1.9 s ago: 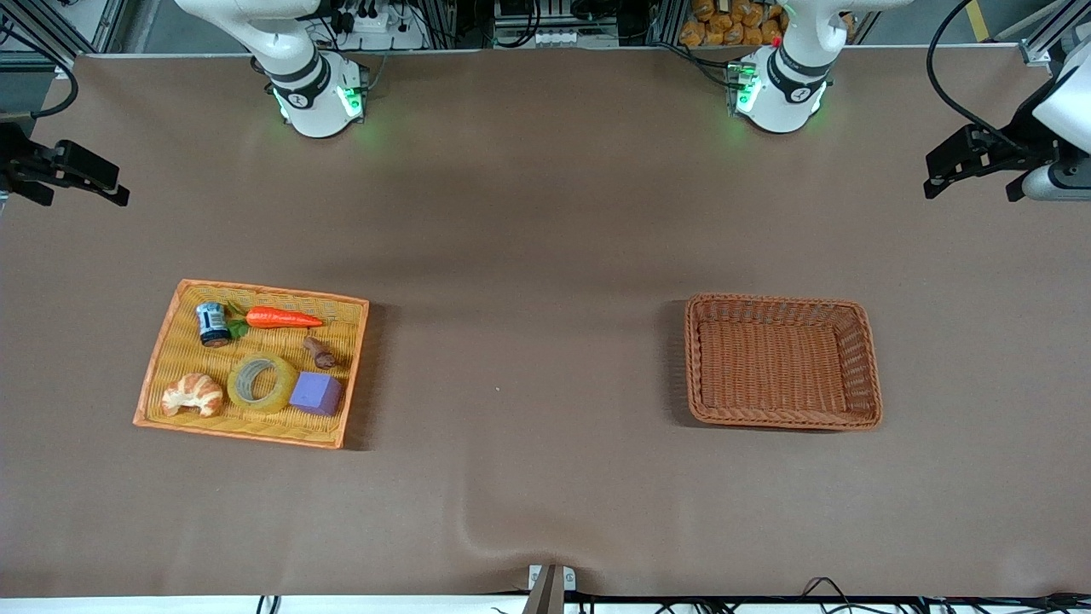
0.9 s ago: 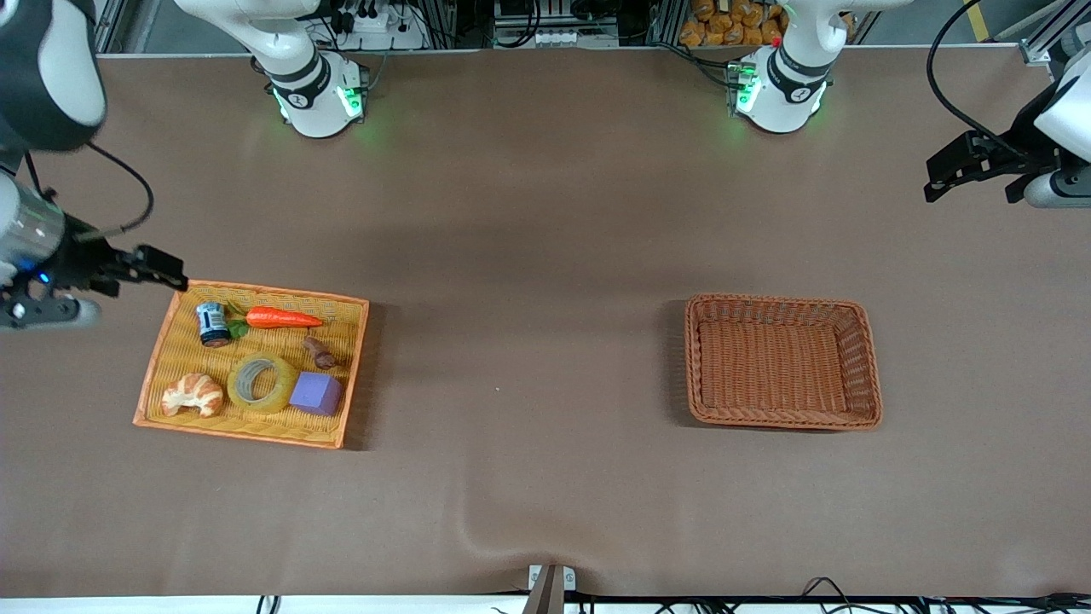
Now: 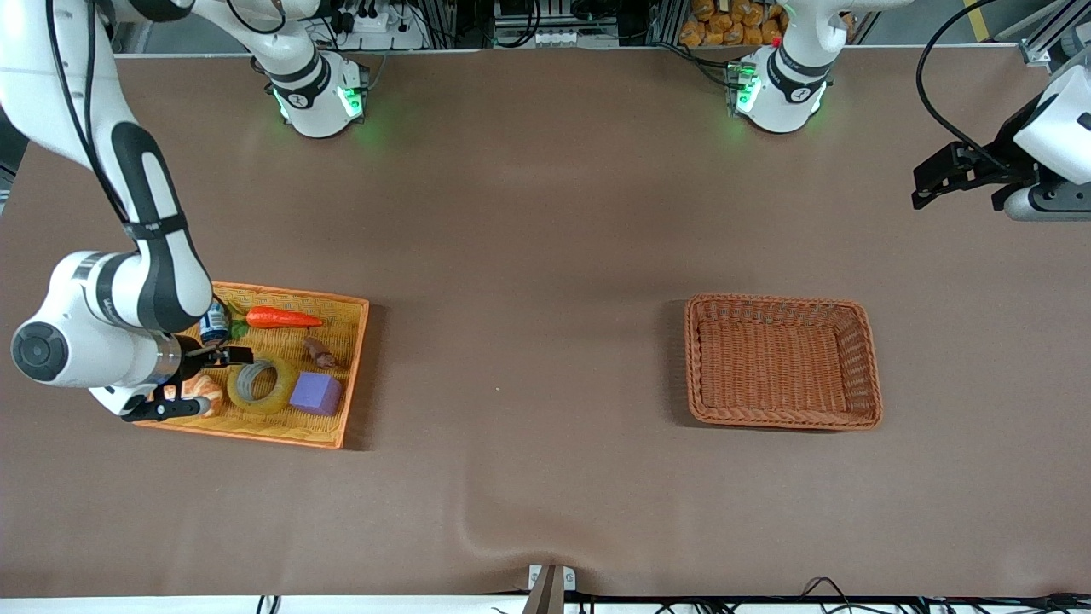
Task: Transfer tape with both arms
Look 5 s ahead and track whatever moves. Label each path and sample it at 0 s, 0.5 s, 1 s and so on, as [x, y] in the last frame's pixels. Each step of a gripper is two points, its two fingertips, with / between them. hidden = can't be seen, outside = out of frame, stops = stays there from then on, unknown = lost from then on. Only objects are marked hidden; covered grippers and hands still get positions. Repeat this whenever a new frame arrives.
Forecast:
yellow tape roll: [261, 382] [261, 382] [261, 382] [259, 380] [255, 377] [251, 373] [257, 368] [308, 360] [391, 346] [460, 329] [492, 329]
robot's right gripper: [202, 364]/[248, 359] [209, 378]/[252, 376] [216, 378]/[258, 376] [221, 380]/[261, 378] [241, 379]/[254, 378] [236, 377]/[246, 376] [223, 373]/[234, 372] [282, 372]/[293, 368] [363, 356]/[375, 354] [432, 332]/[444, 332] [462, 332]/[474, 332]

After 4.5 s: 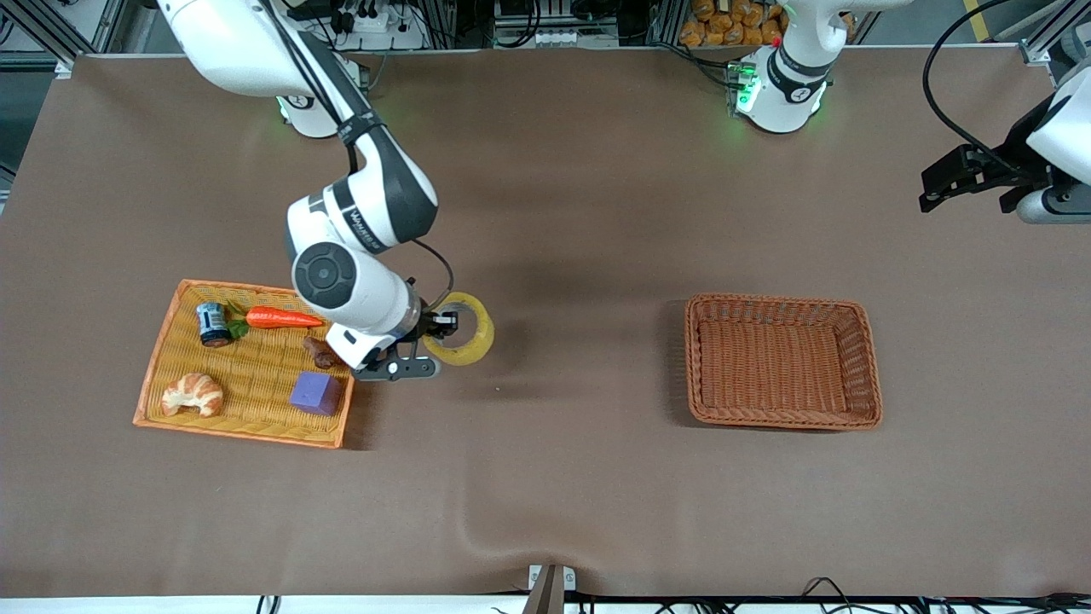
yellow tape roll: [457, 329] [489, 329] [514, 336] [538, 342] [562, 349] [564, 350] [564, 350] [564, 350] [564, 350] [567, 349] [599, 346]
robot's left gripper: [925, 206]/[999, 206] [925, 209]/[998, 209] [925, 210]/[998, 209] [924, 215]/[996, 213] [922, 232]/[991, 229] [781, 298]/[842, 302] [649, 321]/[704, 321] [560, 328]/[607, 326] [557, 340]/[602, 337] [567, 344]/[600, 343] [579, 346]/[590, 346]
robot's right gripper: [429, 333]/[441, 332] [459, 332]/[471, 332] [516, 329]/[527, 330] [540, 334]/[550, 337] [531, 339]/[559, 346] [486, 357]/[531, 368] [369, 382]/[419, 382] [261, 375]/[310, 366] [183, 352]/[239, 341] [105, 315]/[170, 306] [85, 244]/[147, 249]

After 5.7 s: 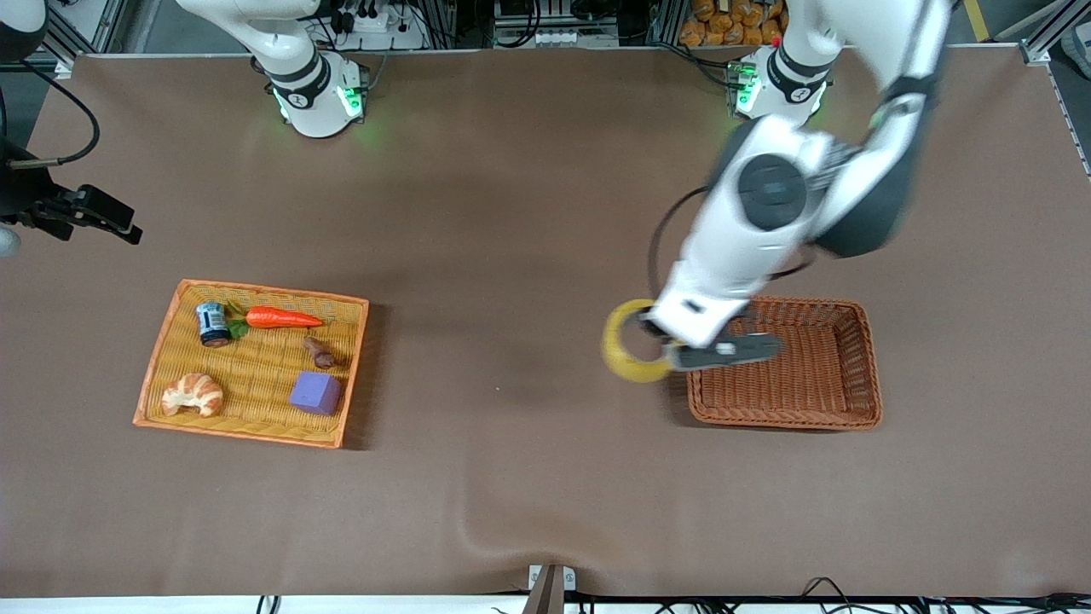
yellow tape roll: [641, 341] [776, 349] [769, 367] stops
robot's left gripper: [666, 338]/[679, 336] [802, 343]/[815, 340] [787, 364]/[798, 362] [795, 369]/[826, 365] [861, 367]/[921, 362] [898, 323]/[965, 318] [913, 299]/[981, 292] [925, 277]/[996, 270] [941, 238]/[1016, 233] [942, 211]/[1018, 207] [923, 192]/[996, 191]
robot's right gripper: [73, 235]/[137, 238] [70, 233]/[135, 233] [65, 231]/[132, 230] [63, 225]/[129, 225] [50, 223]/[119, 223] [40, 223]/[111, 223] stops

